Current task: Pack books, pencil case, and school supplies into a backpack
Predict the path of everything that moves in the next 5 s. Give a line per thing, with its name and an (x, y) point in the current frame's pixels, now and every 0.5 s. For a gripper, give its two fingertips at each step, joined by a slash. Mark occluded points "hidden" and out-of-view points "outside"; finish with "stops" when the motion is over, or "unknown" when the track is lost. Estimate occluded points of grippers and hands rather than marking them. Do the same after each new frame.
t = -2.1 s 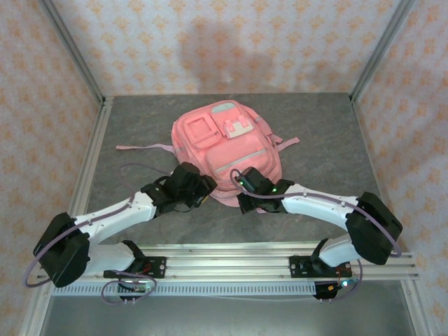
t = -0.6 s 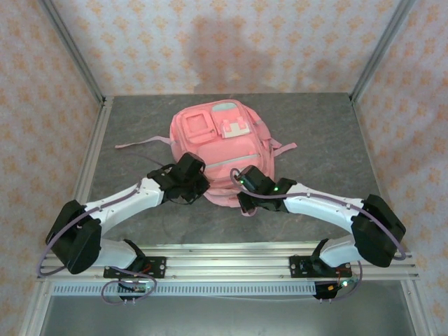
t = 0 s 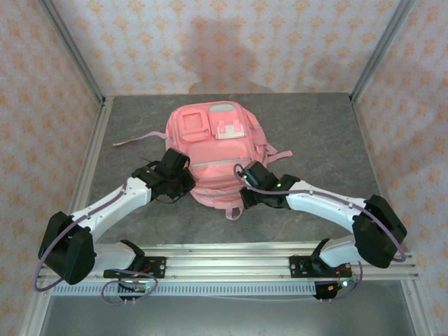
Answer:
pink backpack: (216, 152) (214, 148) (211, 145) (210, 143) (210, 143) (210, 143) (210, 143) (209, 143) (208, 145) stops
robot's left gripper: (195, 186)/(195, 186) (187, 180)/(187, 180) (174, 172)/(184, 166) (181, 191)/(190, 183) (187, 183)/(187, 183) (186, 181)/(186, 181) (183, 179)/(183, 179) (183, 180)/(183, 180) (182, 183)/(182, 183) (179, 184)/(179, 184) (174, 185)/(179, 182)
robot's right gripper: (241, 197)/(241, 197) (234, 196)/(234, 196) (203, 194)/(203, 194) (199, 192)/(199, 192) (199, 193)/(199, 193) (206, 193)/(206, 193) (213, 190)/(213, 190) (221, 187)/(221, 187) (227, 185)/(227, 185) stops

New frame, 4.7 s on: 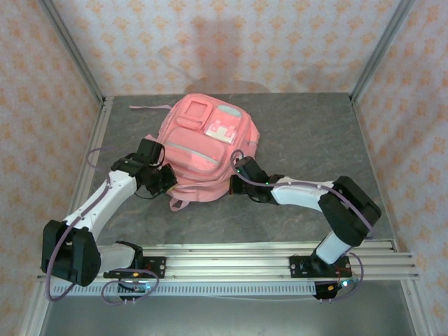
pink backpack: (206, 146) (206, 148) (205, 148) (205, 148) (203, 147) (202, 146) (210, 148) (219, 151) (223, 153) stops
robot's left gripper: (178, 184)/(178, 184) (179, 186)/(186, 180) (194, 195)/(205, 185) (195, 192)/(196, 190) (191, 188)/(191, 188) (191, 188)/(192, 188) (194, 176)/(206, 170) (187, 173)/(199, 168) (184, 173)/(197, 168) (181, 175)/(194, 170) (172, 174)/(194, 168)
robot's right gripper: (228, 185)/(228, 185) (227, 186)/(227, 186) (226, 185)/(226, 185) (227, 185)/(227, 185) (234, 181)/(234, 181) (237, 178)/(237, 178) (245, 173)/(245, 173) (266, 169)/(272, 169) (251, 173)/(264, 171) (248, 184)/(255, 184) (263, 185)/(275, 186)

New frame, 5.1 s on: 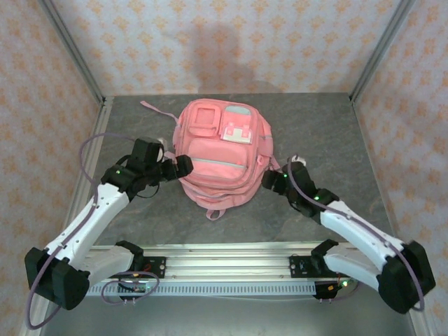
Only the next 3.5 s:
robot's left gripper: (170, 172)/(193, 166) (142, 148)/(169, 148) (130, 163)/(155, 160) (140, 155)/(165, 156) stops
robot's right gripper: (261, 180)/(280, 180) (270, 153)/(298, 144) (287, 153)/(315, 149) (296, 161)/(322, 159) (299, 152)/(323, 151) (296, 157)/(320, 155) stops

